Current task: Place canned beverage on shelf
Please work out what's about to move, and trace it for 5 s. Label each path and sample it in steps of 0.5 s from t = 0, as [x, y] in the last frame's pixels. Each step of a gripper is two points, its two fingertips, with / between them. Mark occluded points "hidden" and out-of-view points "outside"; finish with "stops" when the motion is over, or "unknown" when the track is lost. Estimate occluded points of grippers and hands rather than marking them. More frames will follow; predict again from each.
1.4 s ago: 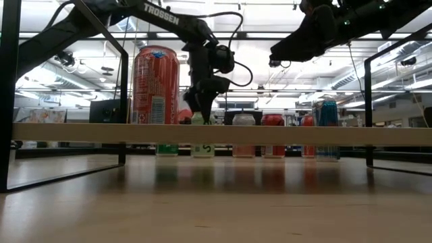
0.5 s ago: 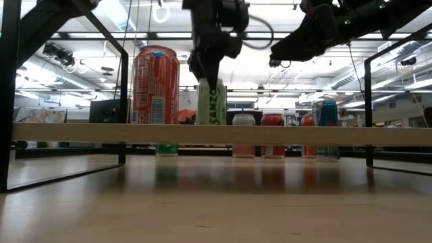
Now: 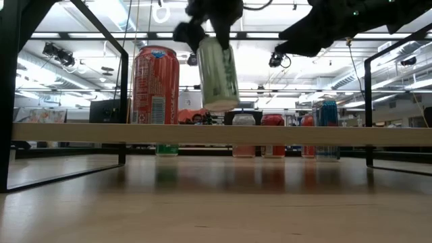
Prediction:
light green Sanzo can: [218, 74] [198, 59] [177, 43] [159, 32] [154, 40] [148, 48] [143, 54] [146, 54] [151, 54] stops
robot's left gripper: [206, 63]/[224, 48] [211, 38]/[245, 12] [164, 5]/outside [128, 12]/outside [118, 35]/[173, 28] [117, 33]/[179, 25] [113, 31]/[181, 19] [129, 6]/outside outside [188, 14]/outside outside
robot's right gripper: [278, 36]/[275, 49] [291, 20]/[279, 39] [294, 18]/[282, 34] [297, 8]/[283, 29] outside/[290, 16] outside/[294, 12] outside/[295, 11] outside/[295, 11] outside/[295, 12] outside/[295, 12] outside/[296, 18]

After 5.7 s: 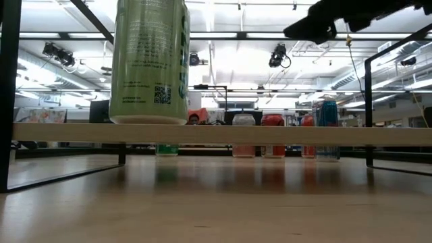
light green Sanzo can: [151, 54] [151, 54] [151, 54] [151, 54] [150, 54] [146, 56] [142, 57] [136, 60] stops
robot's left gripper: outside outside outside outside outside outside outside outside [152, 6]/[145, 7] [130, 6]/[126, 3] [118, 31]/[114, 25]
robot's right gripper: [304, 15]/[282, 34] [285, 37]/[281, 51] [268, 20]/[263, 41] outside/[235, 12] [193, 10]/[204, 37] [190, 58]/[208, 82] [172, 78]/[195, 99] [175, 71]/[196, 92] [241, 67]/[254, 75] [281, 88]/[292, 87] [298, 100]/[311, 99]

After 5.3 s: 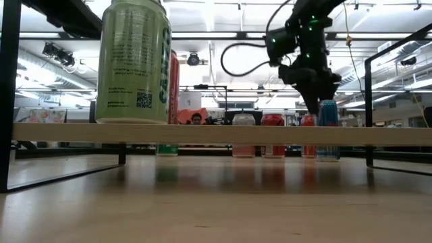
slim blue and silver can: [327, 131] [327, 131] [322, 123] [298, 86] [270, 61] [251, 61] [253, 65] [250, 69] [240, 70] stops
robot's left gripper: [117, 39]/[114, 33] [118, 37]/[115, 30] [122, 27]/[120, 16] [122, 27]/[120, 16] [126, 27]/[126, 16] [126, 24]/[126, 13] [126, 25]/[125, 14] [125, 27]/[124, 16] stops
robot's right gripper: [311, 114]/[324, 113] [315, 132]/[329, 130] [311, 127]/[317, 128] [294, 92]/[290, 97] [271, 57]/[258, 68] [268, 69]/[232, 65] [272, 72]/[233, 68] [273, 69]/[224, 65] [259, 62]/[208, 54] outside [270, 0]/[242, 14]

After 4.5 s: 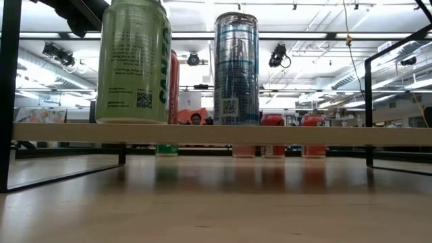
slim blue and silver can: [236, 70] [236, 70] [236, 70] [233, 70] [225, 72] [225, 72] [213, 77] [209, 79] stops
robot's left gripper: [124, 29]/[123, 19] [124, 28]/[122, 17] [124, 28]/[122, 16] [124, 28]/[121, 16] [124, 28]/[121, 16] [124, 28]/[121, 16] [124, 28]/[121, 16] [124, 28]/[121, 16] [123, 29]/[121, 18] [117, 42]/[114, 34] [115, 46]/[113, 38]
robot's right gripper: outside [270, 0]/[242, 14] [270, 28]/[264, 43] [259, 63]/[258, 64] [250, 67]/[250, 65] [247, 83]/[253, 84] [225, 86]/[236, 86] [260, 74]/[261, 73] [254, 69]/[253, 65] [258, 92]/[259, 86] [266, 108]/[272, 104]

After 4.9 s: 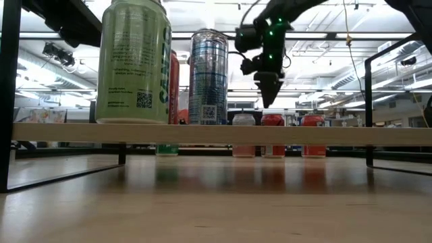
crimson can with black label: [273, 136] [273, 136] [273, 136] [277, 134] [280, 132] [280, 121] [274, 96] [268, 78] [267, 76] [269, 83] [266, 84]
robot's right gripper: [265, 107]/[270, 103] [267, 116]/[273, 115] [270, 131]/[275, 130] [272, 130]/[275, 129] [280, 126]/[278, 126] [285, 122]/[279, 123] [279, 87]/[264, 91] [293, 68]/[260, 72] [286, 69]/[253, 75] [285, 78]/[252, 83] [286, 77]/[250, 83]

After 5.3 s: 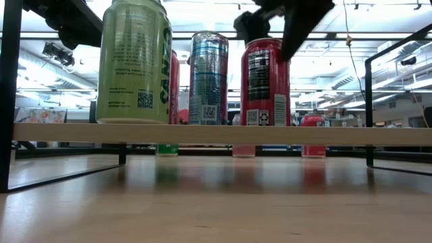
pale pink can: [244, 136] [244, 136] [244, 136] [244, 136] [244, 136] [244, 136] [246, 136] [246, 95] [238, 9] [228, 2] [225, 21]
robot's right gripper: [283, 58]/[251, 69] [287, 39]/[259, 48] [252, 72]/[244, 72] [235, 97]/[243, 97] [232, 107]/[241, 109] [235, 122]/[244, 122] [236, 121]/[243, 123] [238, 77]/[239, 83] outside/[233, 0] outside outside

